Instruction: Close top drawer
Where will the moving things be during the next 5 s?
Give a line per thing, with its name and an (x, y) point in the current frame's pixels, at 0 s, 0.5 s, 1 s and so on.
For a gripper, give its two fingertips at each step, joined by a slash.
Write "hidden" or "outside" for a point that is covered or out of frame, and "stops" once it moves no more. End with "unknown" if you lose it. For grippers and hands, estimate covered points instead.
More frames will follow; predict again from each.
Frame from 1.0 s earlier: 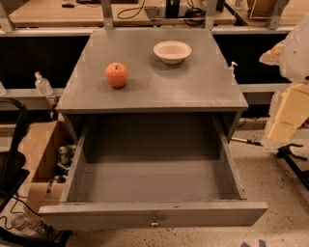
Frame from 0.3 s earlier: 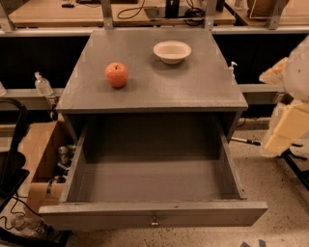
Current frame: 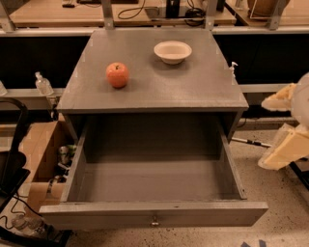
gray wooden drawer: (154, 171) (154, 171) (154, 171) (154, 171) (154, 171) (153, 169) (153, 165) (153, 160) (154, 149) (154, 139) (154, 135)
white gripper with yellow fingers: (262, 105)/(260, 165) (259, 157)/(256, 181) (251, 209)/(251, 217) (234, 227)/(235, 236) (226, 226)/(228, 234) (217, 223)/(218, 231) (208, 216)/(210, 223) (207, 213)/(208, 220) (204, 204)/(204, 208) (198, 185)/(198, 189) (190, 169)/(190, 173)

